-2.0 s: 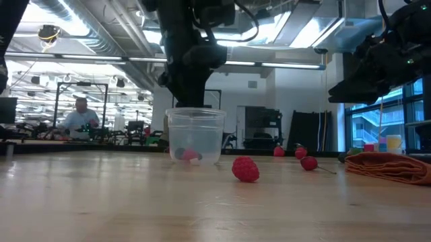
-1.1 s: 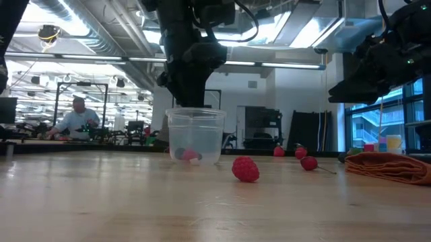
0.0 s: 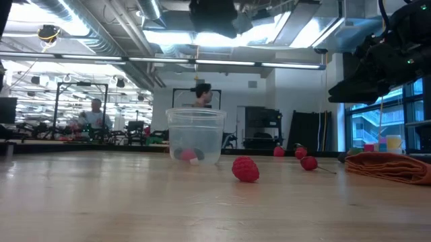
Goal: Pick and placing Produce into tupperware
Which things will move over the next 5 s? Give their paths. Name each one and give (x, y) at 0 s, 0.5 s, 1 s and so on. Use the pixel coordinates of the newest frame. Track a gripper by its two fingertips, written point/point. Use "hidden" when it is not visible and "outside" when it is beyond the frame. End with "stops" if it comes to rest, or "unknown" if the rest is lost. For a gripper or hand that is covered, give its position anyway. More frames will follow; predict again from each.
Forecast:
red raspberry: (245, 169) (245, 169) (245, 169) (245, 169) (244, 165) (243, 155) (241, 145) (233, 137) (215, 132) (197, 127) (200, 129)
robot's left gripper: (235, 40)/(235, 23) (256, 81)/(262, 68) (246, 151)/(246, 152) (250, 163)/(252, 164) (248, 177)/(249, 182) (247, 178)/(247, 182) (246, 177)/(247, 180) (230, 106)/(231, 104) (193, 91)/(198, 89) (191, 124)/(196, 124) (199, 136)/(205, 136)
robot's right gripper: (329, 94)/(329, 101) (329, 97)/(330, 103) (329, 97)/(330, 104) (329, 98)/(330, 104) (330, 99)/(331, 105) (330, 99)/(331, 105) (330, 99)/(331, 105) (330, 100)/(331, 106) stops

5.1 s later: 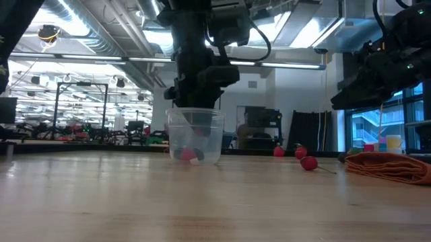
red raspberry: (202, 130) (206, 145) (208, 155) stops
robot's left gripper: (199, 135)/(205, 135) (195, 135)/(204, 135) (166, 94)/(172, 91) (109, 58)/(114, 48) outside outside outside outside outside outside outside

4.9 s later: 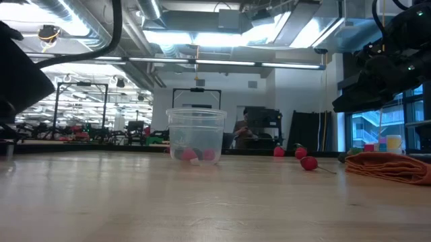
blackberry: hidden hidden hidden hidden (211, 106) (203, 88) (194, 111) (201, 118) (203, 119) (203, 125) (204, 141)
robot's left gripper: outside outside outside outside (194, 132)/(206, 128) (200, 91)/(208, 88) (189, 124)/(198, 123) (200, 127)/(209, 125) (201, 127)/(210, 125) (198, 128)/(213, 125) (216, 42)/(228, 34)
robot's right gripper: (333, 106)/(334, 111) (333, 106)/(334, 111) (333, 106)/(334, 111) (333, 106)/(334, 111) (333, 106)/(334, 111) (338, 114)/(339, 118) (338, 114)/(339, 119) (340, 121)/(340, 125) (339, 121)/(340, 124) (336, 115)/(337, 120) (330, 94)/(327, 103)

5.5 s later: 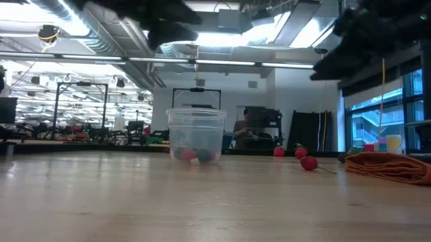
red cherry with stem: (309, 163) (309, 163) (309, 163) (309, 163) (309, 163) (260, 114) (198, 61) (188, 100) hidden hidden hidden
robot's left gripper: (200, 39)/(204, 25) (165, 83)/(167, 73) (154, 98)/(154, 92) (129, 121)/(130, 116) stops
robot's right gripper: (312, 69)/(309, 78) (309, 111)/(300, 117) (299, 165)/(292, 161) (312, 174)/(307, 169) (310, 173)/(308, 171) (246, 112)/(246, 113) (194, 63)/(196, 65) (185, 112)/(187, 113) (186, 116)/(189, 117) (198, 95)/(203, 99) (293, 83)/(300, 83)

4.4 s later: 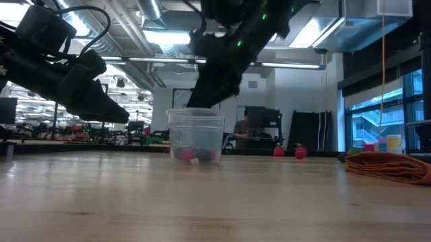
blackberry: (343, 158) (343, 158) (343, 158) (343, 158) (343, 158) (338, 158) (330, 157) (309, 157) stops
robot's right gripper: (189, 107)/(195, 110) (280, 86)/(286, 86) (328, 105)/(341, 105) (330, 140)/(346, 140) (332, 159)/(348, 156) (333, 165)/(344, 162) (334, 166)/(338, 165) (333, 164)/(337, 163) (313, 157)/(320, 156) (292, 148)/(311, 148) (293, 153)/(312, 153)

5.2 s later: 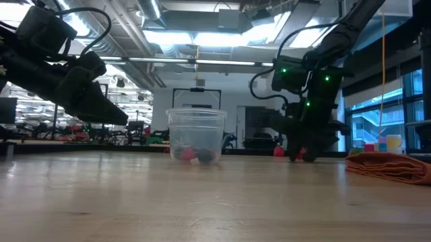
blackberry: (308, 157) (308, 157) (307, 157) (300, 154) (267, 115) (210, 50) (198, 78) (196, 107) (196, 128) (196, 137) (195, 147)
robot's right gripper: (292, 162)/(311, 162) (300, 165)/(319, 164) (301, 165)/(314, 164) (304, 164)/(311, 164) (253, 123)/(259, 126) (203, 44)/(207, 50) (193, 84)/(198, 88) (193, 124)/(198, 126) (193, 129)/(198, 131) (192, 121)/(202, 126) (248, 66)/(256, 73)

